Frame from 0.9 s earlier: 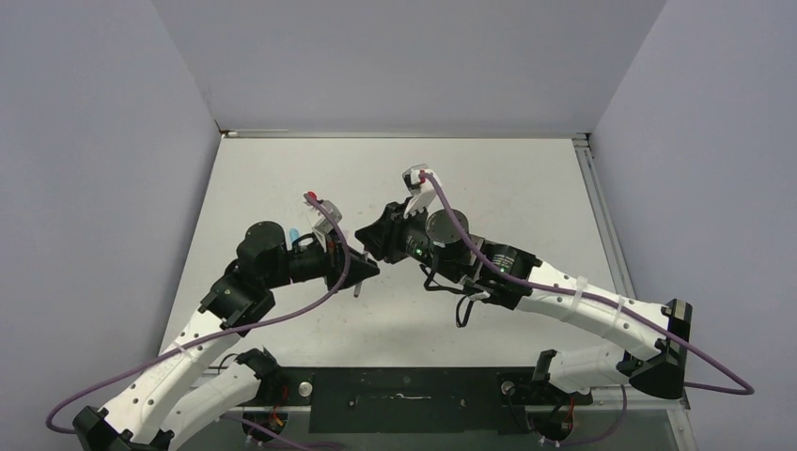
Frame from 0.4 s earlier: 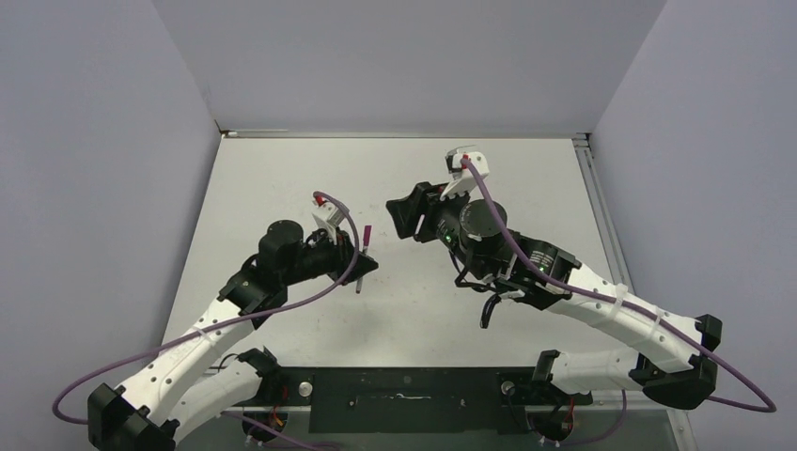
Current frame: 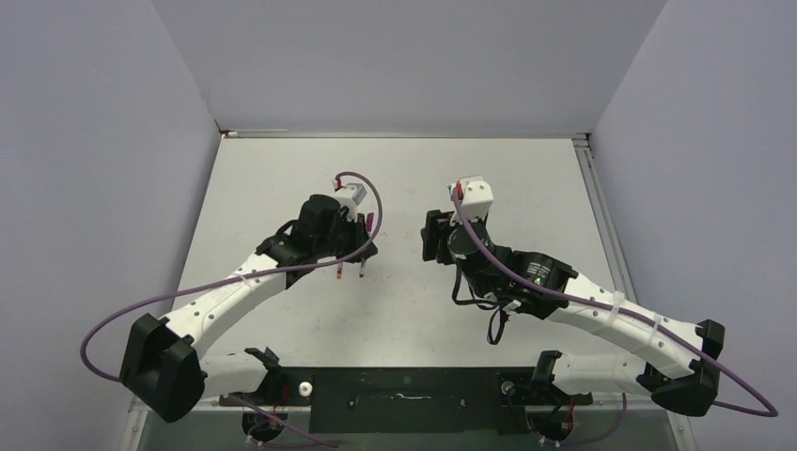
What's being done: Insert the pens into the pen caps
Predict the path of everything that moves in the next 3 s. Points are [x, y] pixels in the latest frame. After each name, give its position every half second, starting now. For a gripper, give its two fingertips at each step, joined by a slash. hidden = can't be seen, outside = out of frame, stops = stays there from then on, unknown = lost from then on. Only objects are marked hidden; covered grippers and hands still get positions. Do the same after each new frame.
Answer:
robot's left gripper: [372, 249]/[376, 250] [364, 250]/[368, 251] [361, 258]/[365, 259] [355, 258]/[365, 259] [350, 249]/[369, 253] [338, 219]/[376, 227] [324, 234]/[361, 246]
robot's right gripper: [425, 229]/[451, 225] [440, 251]/[467, 247] [447, 258]/[475, 253] [449, 259]/[479, 254] [447, 260]/[487, 253] [449, 254]/[491, 248] [460, 244]/[503, 246]

